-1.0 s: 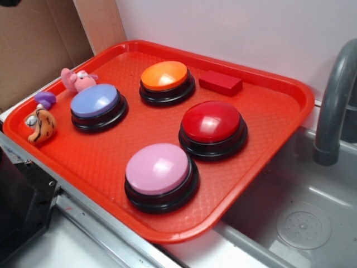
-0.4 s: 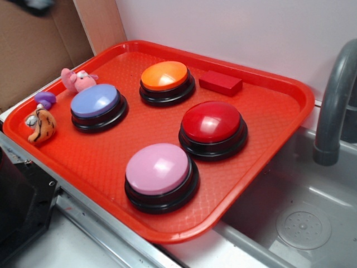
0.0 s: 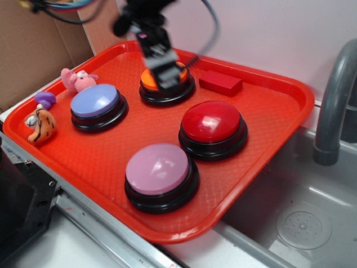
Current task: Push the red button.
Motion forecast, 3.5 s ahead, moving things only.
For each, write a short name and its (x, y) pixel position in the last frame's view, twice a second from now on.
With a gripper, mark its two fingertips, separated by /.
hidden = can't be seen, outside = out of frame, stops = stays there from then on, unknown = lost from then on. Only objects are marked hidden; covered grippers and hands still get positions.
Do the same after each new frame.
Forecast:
robot's right gripper: (158, 57)/(173, 83) (192, 86)/(209, 116) (198, 93)/(216, 122) (217, 106)/(236, 133) (185, 85)/(202, 112) (178, 77)/(195, 103) (175, 55)/(194, 80) (172, 49)/(192, 72)

